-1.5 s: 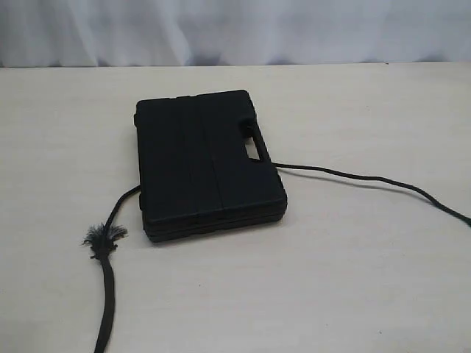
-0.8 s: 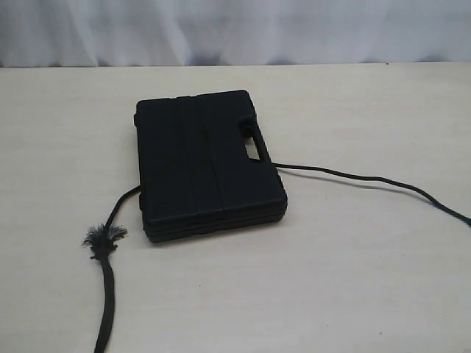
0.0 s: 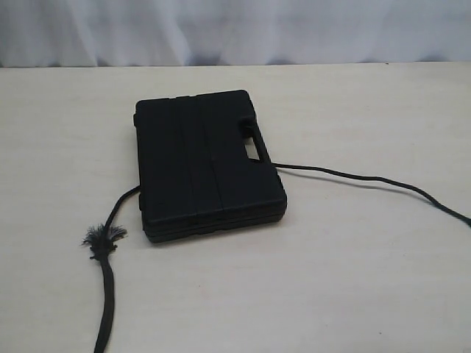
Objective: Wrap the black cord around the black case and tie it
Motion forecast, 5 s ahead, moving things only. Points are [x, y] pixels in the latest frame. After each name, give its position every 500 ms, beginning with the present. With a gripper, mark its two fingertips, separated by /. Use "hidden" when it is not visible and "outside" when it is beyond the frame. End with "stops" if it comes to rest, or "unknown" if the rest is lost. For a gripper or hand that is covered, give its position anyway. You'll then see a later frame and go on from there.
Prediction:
black plastic case: [209, 165] [209, 165] [209, 165] [209, 165] [209, 165] [247, 155] [285, 145] [306, 141] [296, 145] [274, 155] [267, 158]
black cord with frayed knot: [206, 202] [206, 202] [206, 202] [206, 202] [206, 202] [206, 202] [206, 202] [206, 202] [202, 203] [190, 205] [184, 207]
robot's left gripper: outside outside outside outside outside [30, 150]/[30, 150] [42, 126]/[43, 126] [168, 159]/[169, 159] [195, 150]/[212, 165] [192, 151]/[208, 167] [202, 152]/[218, 169]
robot's right gripper: outside [396, 47]/[399, 48] [292, 114]/[298, 112] [251, 136]/[275, 131] [246, 146]/[270, 141] [252, 129]/[261, 127] [276, 70]/[292, 67] [284, 85]/[299, 82] [271, 89]/[287, 87] [234, 105]/[249, 100] [233, 101]/[249, 97]

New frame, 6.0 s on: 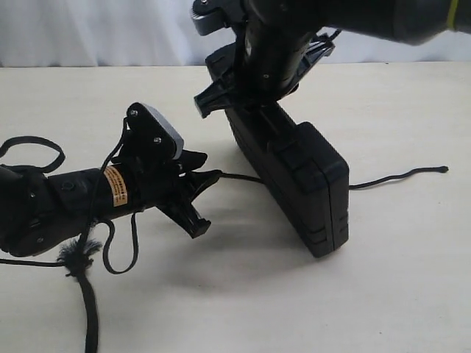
black plastic case: [283, 157] [266, 161] [255, 166] [247, 171] [241, 176] [243, 175] [244, 175] [244, 175] [264, 158] [272, 151] [272, 151]
robot's left gripper: [205, 161]/[219, 179] [195, 155]/[211, 170] [194, 158]/[210, 173] [195, 157]/[210, 173] [193, 160]/[209, 175] [193, 161]/[209, 176] [193, 160]/[209, 175] [194, 162]/[210, 176] [197, 156]/[213, 171] [185, 152]/[200, 171] [118, 150]/[112, 174]
robot's right gripper: [246, 106]/[262, 98] [222, 121]/[238, 112] [207, 98]/[258, 79] [262, 118]/[312, 85] [281, 267]/[321, 222] [268, 289]/[314, 233] [250, 282]/[293, 232] [247, 241]/[291, 201] [254, 220]/[289, 192] [270, 193]/[309, 170] [270, 193]/[310, 169]

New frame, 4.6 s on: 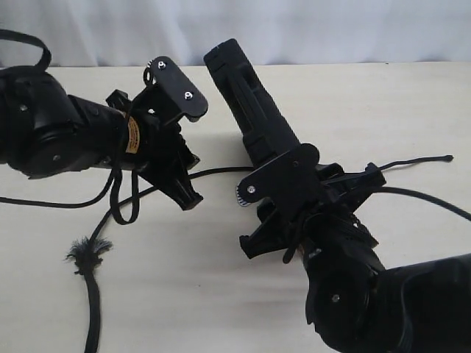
black plastic case: [272, 151] [272, 151] [272, 151] [275, 150] [278, 149] [281, 149] [282, 149] [282, 149] [282, 148] [280, 148] [273, 150]
black cord with frayed knot: [188, 201] [188, 201] [188, 201] [207, 180] [233, 150] [237, 145] [239, 141] [244, 139] [247, 139] [259, 137] [278, 140]
robot's left gripper: [180, 147]/[195, 166] [97, 191]/[76, 209] [102, 250]/[76, 256] [100, 256]/[91, 261] [101, 138]/[106, 147] [115, 150]/[120, 157] [116, 147]/[122, 153] [130, 144]/[136, 150] [123, 119]/[129, 127] [122, 116]/[129, 123] [205, 136]/[211, 143]
robot's right gripper: [270, 193]/[310, 169] [270, 193]/[310, 169] [270, 193]/[310, 169] [270, 192]/[310, 169] [270, 192]/[311, 170] [269, 192]/[311, 172] [269, 192]/[310, 173] [269, 192]/[310, 173] [269, 192]/[310, 173] [268, 193]/[309, 174] [260, 198]/[300, 177]

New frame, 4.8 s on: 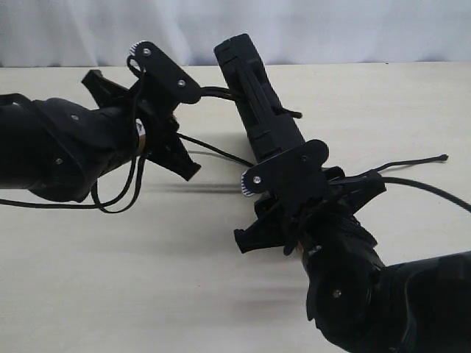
black plastic case: [279, 148] [263, 153] [243, 162] [242, 161] [243, 161] [244, 161] [244, 161] [244, 161] [244, 161] [244, 161] [261, 155]
black cord with frayed knot: [266, 136] [294, 145] [280, 148] [280, 148] [281, 150] [281, 150] [281, 150] [281, 150] [281, 150] [282, 149] [286, 141]
robot's left gripper: [160, 116]/[167, 122] [201, 132]/[206, 139] [187, 139]/[192, 146] [187, 140]/[193, 147] [187, 140]/[192, 147] [188, 140]/[193, 147] [188, 140]/[193, 147] [188, 140]/[193, 147] [188, 140]/[193, 147] [187, 139]/[193, 149] [178, 96]/[204, 133]
robot's right gripper: [265, 194]/[306, 175] [254, 203]/[293, 178] [247, 227]/[295, 190] [247, 212]/[305, 173] [314, 126]/[352, 112] [301, 150]/[309, 115] [284, 163]/[287, 129] [283, 144]/[284, 140] [296, 156]/[304, 125] [301, 143]/[302, 139] [292, 117]/[295, 113]

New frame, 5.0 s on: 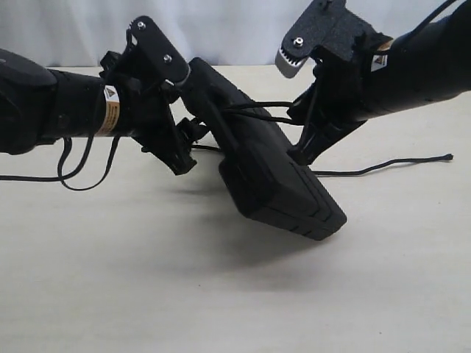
black plastic case: [261, 155] [251, 182] [243, 204] stops
black cord with frayed knot: [286, 141] [281, 150] [278, 157] stops
robot's left gripper: [178, 96]/[204, 133] [201, 92]/[227, 127] [250, 81]/[275, 111] [254, 55]/[281, 88] [199, 34]/[214, 47] [100, 102]/[108, 112] [242, 96]/[246, 110] [253, 105]/[258, 118] [260, 87]/[266, 101] [254, 80]/[270, 115] [255, 95]/[269, 114]
robot's right gripper: [292, 117]/[295, 113] [287, 106]/[290, 103] stops

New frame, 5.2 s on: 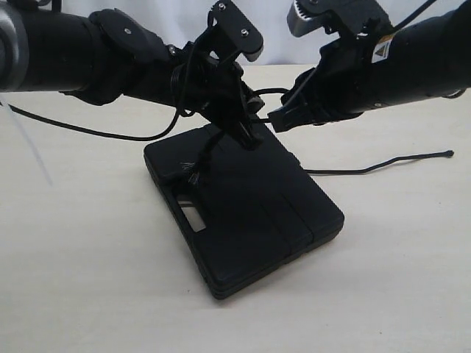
robot's left gripper: [261, 102]/[262, 104] [263, 104]/[264, 105] [266, 109]/[267, 110] [265, 106]/[266, 107] [251, 86]/[252, 87] [247, 83]/[248, 84] [251, 90]/[252, 91] [252, 91]/[253, 93] [208, 90]/[225, 123] [183, 140]/[198, 171] [184, 144]/[201, 175]
robot's right gripper: [283, 107]/[297, 100] [288, 115]/[323, 114] [280, 117]/[312, 122] [295, 124]/[299, 125] [304, 133]/[307, 133] [270, 136]/[307, 131] [273, 98]/[304, 81] [290, 101]/[294, 99] [290, 91]/[293, 89] stops

